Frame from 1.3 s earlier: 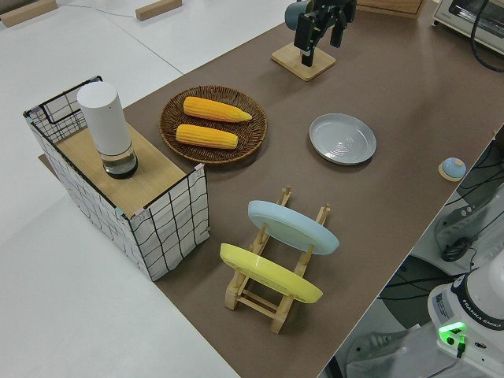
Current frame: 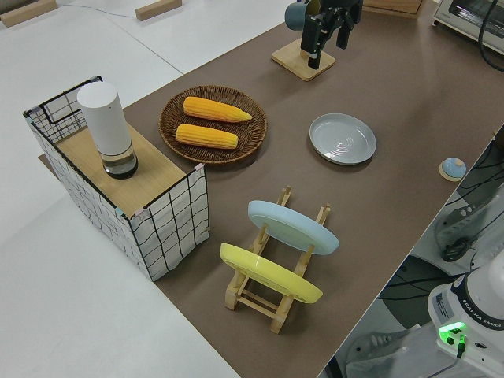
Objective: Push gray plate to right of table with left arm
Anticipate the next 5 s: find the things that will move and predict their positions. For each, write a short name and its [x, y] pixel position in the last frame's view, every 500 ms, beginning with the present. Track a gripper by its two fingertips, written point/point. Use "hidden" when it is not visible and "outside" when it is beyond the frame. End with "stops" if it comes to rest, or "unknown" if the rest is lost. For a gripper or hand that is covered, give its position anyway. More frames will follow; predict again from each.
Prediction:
gray plate: [343, 139] [343, 139] [343, 139] [343, 139] [343, 139] [343, 139] [346, 137] [354, 132] [367, 121] [384, 106] [400, 91]
black robot gripper: [313, 67]/[341, 47] [322, 89]/[347, 69] [325, 113]/[348, 92] [324, 136]/[346, 116] [324, 151]/[342, 134] [324, 159]/[335, 148] [329, 161]/[335, 153] [339, 153]/[344, 146] [354, 141]/[358, 135] [373, 125]/[377, 119] [392, 108]/[396, 103]

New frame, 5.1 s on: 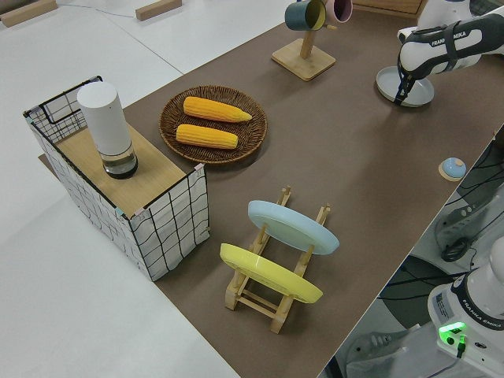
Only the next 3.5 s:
gray plate: [405, 87] [410, 83] [416, 79] stops
black robot gripper: [397, 104]/[401, 99] [402, 102]/[406, 96] [407, 99]/[412, 93] [405, 94]/[412, 86] [398, 87]/[407, 76] [369, 86]/[384, 72] [339, 86]/[362, 68] [315, 85]/[343, 65]

